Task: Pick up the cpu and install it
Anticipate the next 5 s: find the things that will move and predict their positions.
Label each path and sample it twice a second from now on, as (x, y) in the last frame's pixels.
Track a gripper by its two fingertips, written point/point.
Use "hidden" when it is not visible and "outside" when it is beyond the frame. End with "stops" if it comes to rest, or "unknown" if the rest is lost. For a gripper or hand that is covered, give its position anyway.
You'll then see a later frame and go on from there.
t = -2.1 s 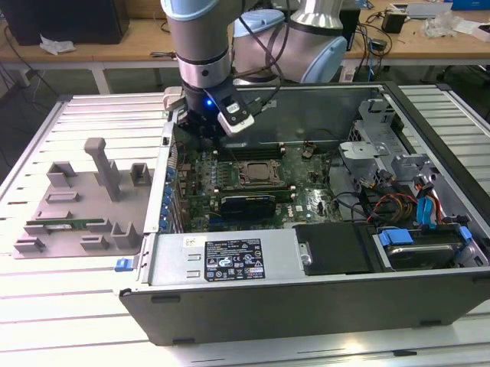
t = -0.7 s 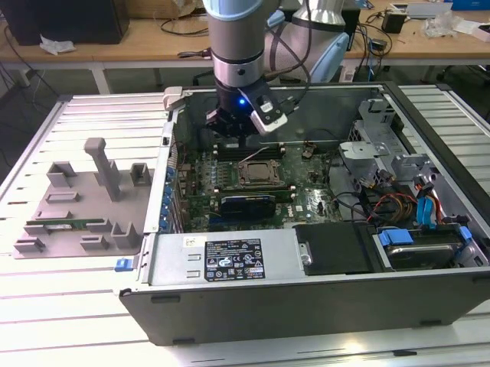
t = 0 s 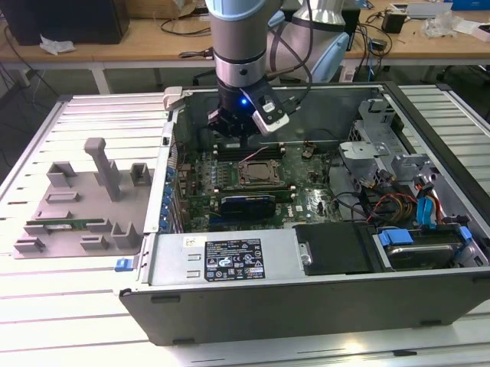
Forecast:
gripper: (245, 146)/(245, 146) (245, 148)/(245, 148) (246, 150)/(246, 150) (248, 150)/(248, 150) (251, 150)/(250, 150) (252, 151)/(252, 151) (253, 150)/(252, 150) (254, 150)/(253, 150) (255, 151)/(255, 151) (257, 152)/(257, 152) (259, 152)/(259, 152)

